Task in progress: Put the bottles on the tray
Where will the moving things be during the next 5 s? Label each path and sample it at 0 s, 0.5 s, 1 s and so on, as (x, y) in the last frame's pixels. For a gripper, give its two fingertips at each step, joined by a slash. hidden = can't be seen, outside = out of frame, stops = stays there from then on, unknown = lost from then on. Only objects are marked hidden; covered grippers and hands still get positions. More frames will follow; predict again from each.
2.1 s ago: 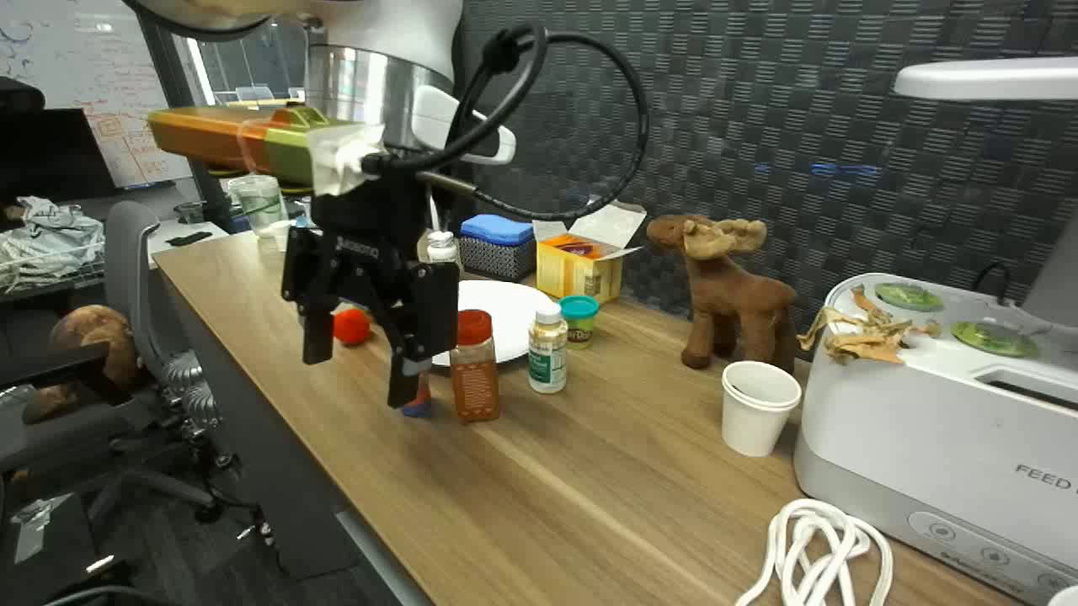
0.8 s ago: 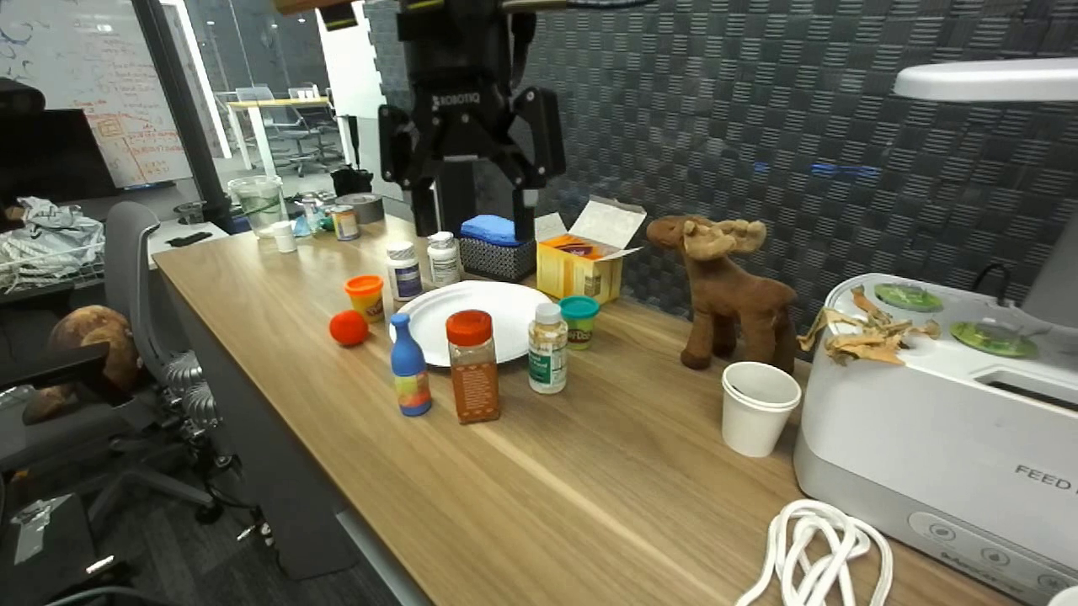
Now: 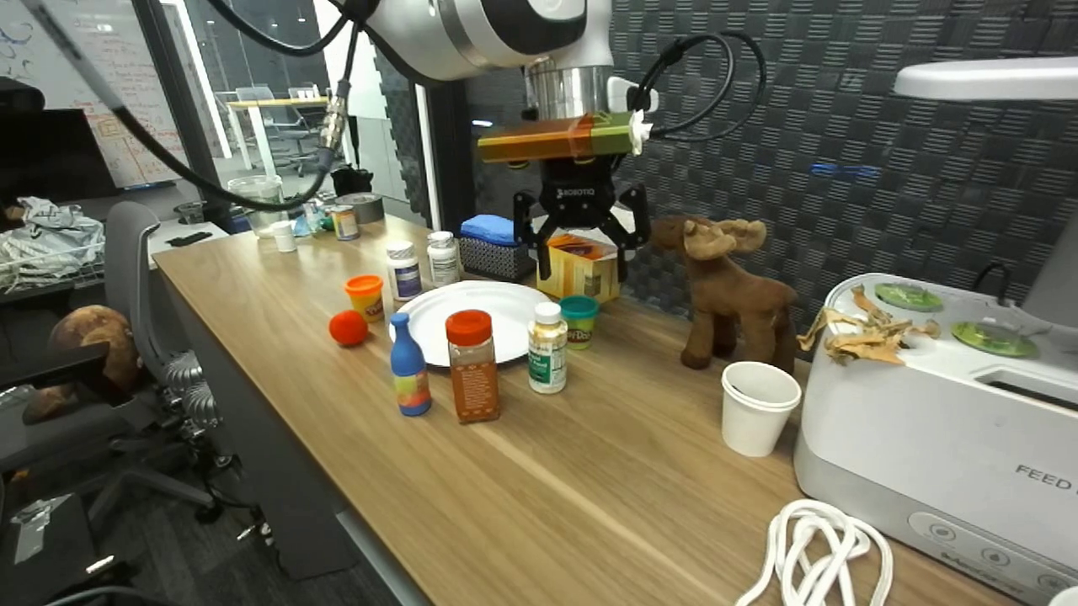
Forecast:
green Play-Doh tub with teal lid: (578, 322) (578, 322) (582, 323) (580, 304) (550, 298) (505, 303) stops
gripper: (622, 282)/(550, 280) (618, 312)/(551, 302) (616, 331)/(558, 319) (608, 313)/(572, 307) (569, 277)/(534, 276) (523, 306)/(491, 304) (535, 299)/(504, 297) (537, 291)/(507, 289) (540, 300)/(501, 295) (557, 275)/(502, 271) (570, 250)/(508, 243)

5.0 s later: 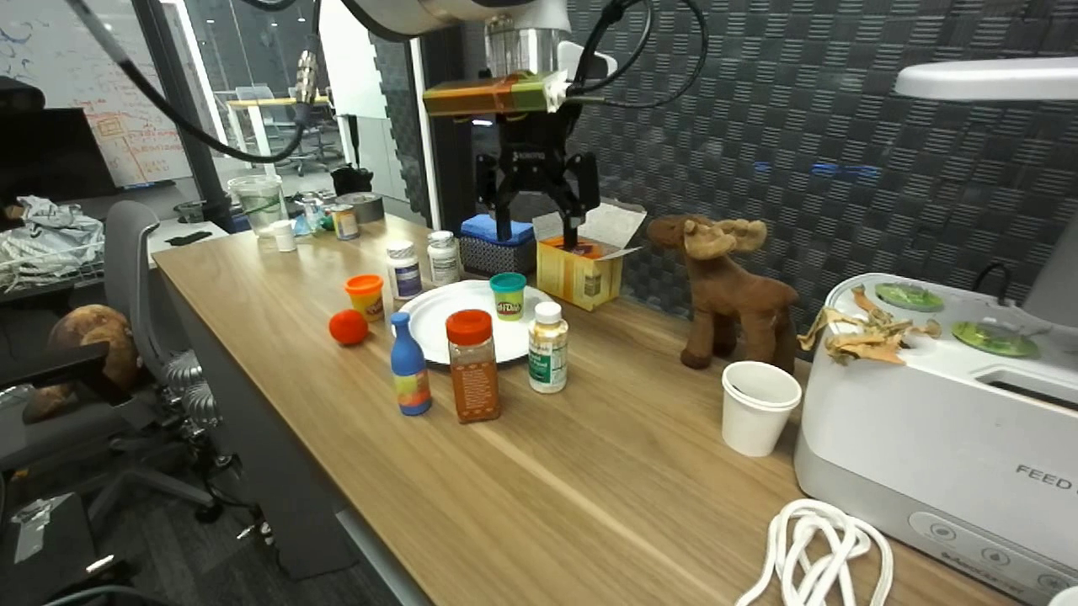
pill bottle with green label: (547, 348) (547, 348) (547, 348) (547, 348) (547, 348) (548, 350) (550, 347) (544, 322) (526, 290) (520, 307) (507, 298)
gripper: (570, 250)/(508, 243) (563, 290)/(503, 271) (568, 330)/(512, 303) (590, 322)/(535, 297) (584, 329)/(538, 303) (571, 325)/(554, 314) (571, 328)/(557, 319) (564, 287)/(550, 281) (544, 261)/(530, 257) (538, 282)/(523, 277) (525, 272)/(510, 269)

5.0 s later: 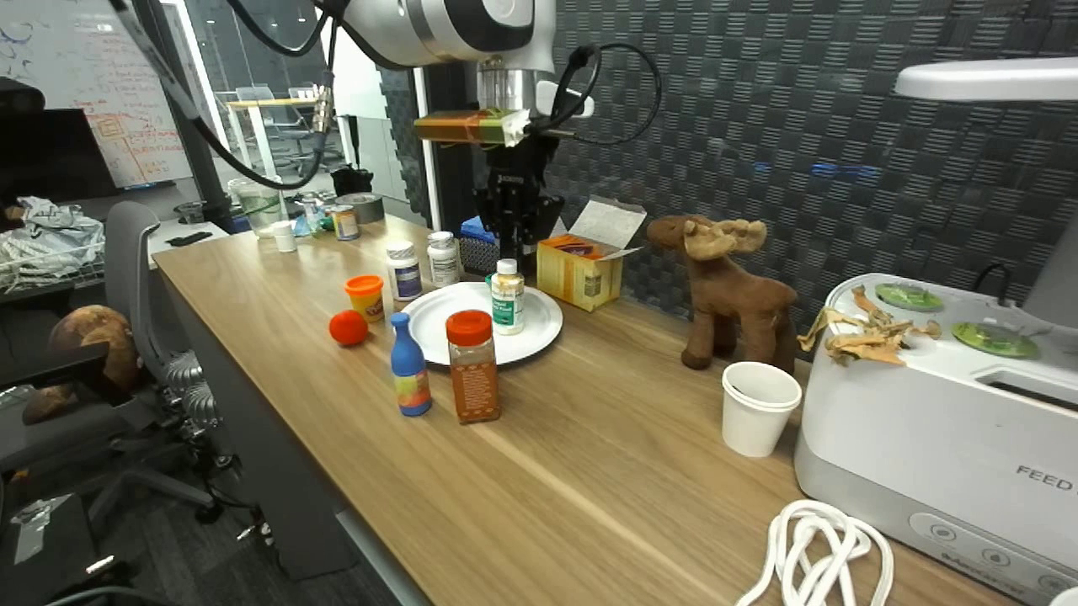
white pill bottle: (443, 261) (443, 261) (443, 261) (443, 261) (443, 261) (443, 261) (443, 261) (443, 261) (444, 261) (447, 258) (456, 240)
gripper: (525, 272)/(510, 269) (523, 270)/(508, 267) (531, 270)/(515, 268) (548, 267)/(518, 263) (561, 219)/(507, 217) (503, 213)/(452, 209) (474, 228)/(427, 222) (472, 230)/(425, 223) (471, 246)/(425, 237) (467, 245)/(440, 240) (472, 226)/(450, 222)

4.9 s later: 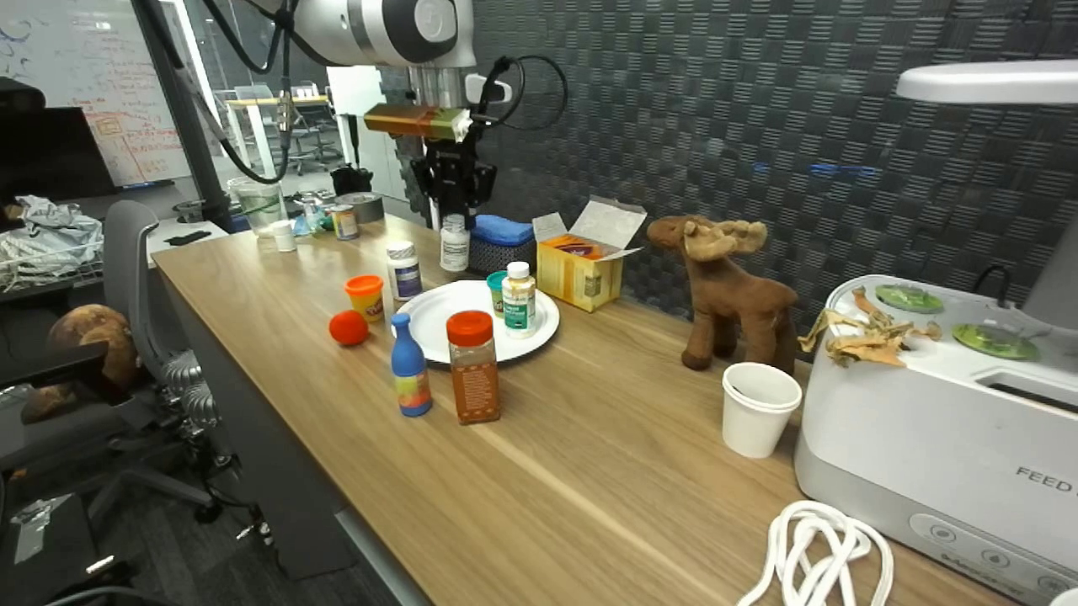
white pill bottle: (455, 242) (465, 248) (474, 261) (481, 275) (476, 280) stops
gripper: (471, 229)/(449, 225) (490, 220)/(468, 218) (503, 248)/(481, 246) (496, 256)/(474, 255) (491, 266)/(469, 264) (495, 255)/(459, 253) (473, 204)/(428, 206) (435, 215)/(390, 214) (414, 242)/(366, 237) (409, 250)/(368, 244) (399, 260)/(386, 258)

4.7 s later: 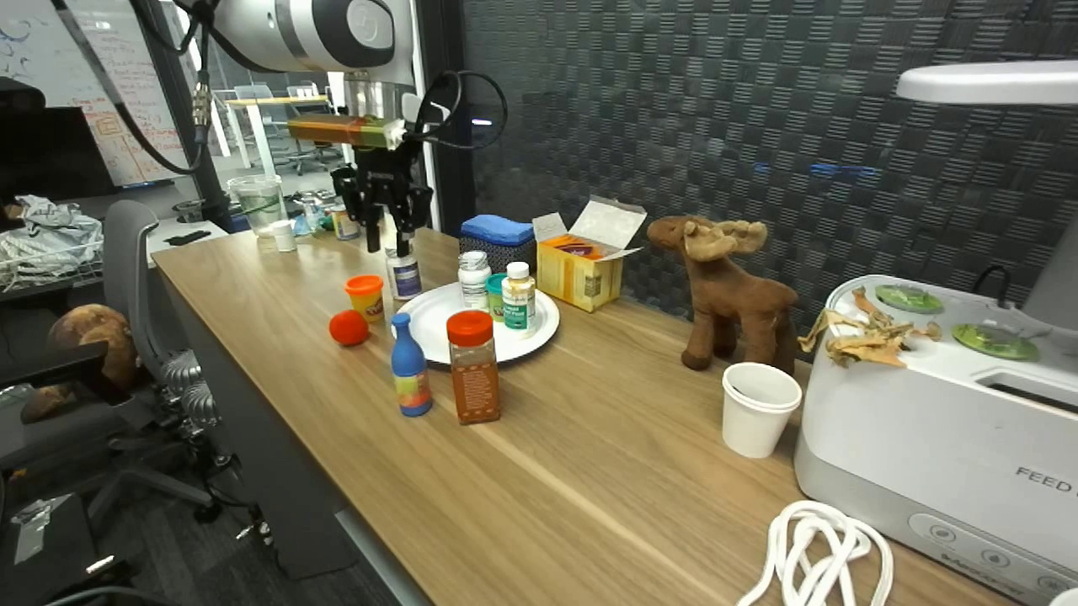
white bottle with purple label: (404, 273) (402, 271) (400, 270) (397, 268) (394, 266) (399, 259) (414, 247) (430, 262) (434, 288) (428, 298) (425, 298)
gripper: (404, 256)/(376, 252) (396, 261)/(390, 260) (409, 260)/(373, 255) (418, 253)/(366, 247) (415, 253)/(378, 250) (403, 240)/(379, 239) (422, 219)/(397, 219) (446, 239)/(421, 240) (454, 270)/(429, 268) (443, 281)/(420, 277) (443, 281)/(416, 275)

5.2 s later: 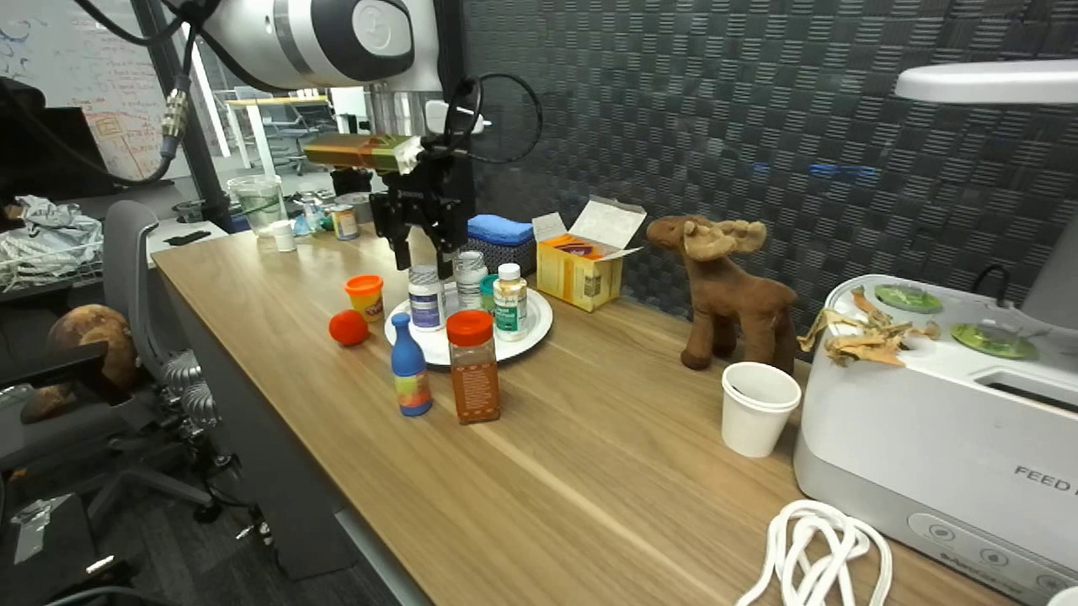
orange Play-Doh tub: (366, 300) (366, 300) (366, 300) (366, 300) (367, 296) (370, 285) (385, 266) (431, 223) (463, 204) (456, 251) (449, 297)
gripper: (445, 278)/(408, 271) (428, 249)/(379, 242) (401, 252)/(351, 246) (382, 278)/(329, 271) (382, 297)/(327, 290) (379, 295)/(346, 291) (400, 254)/(370, 251) (461, 164)/(431, 164) (480, 202)/(451, 202) (482, 250)/(455, 246) (466, 296)/(439, 288)

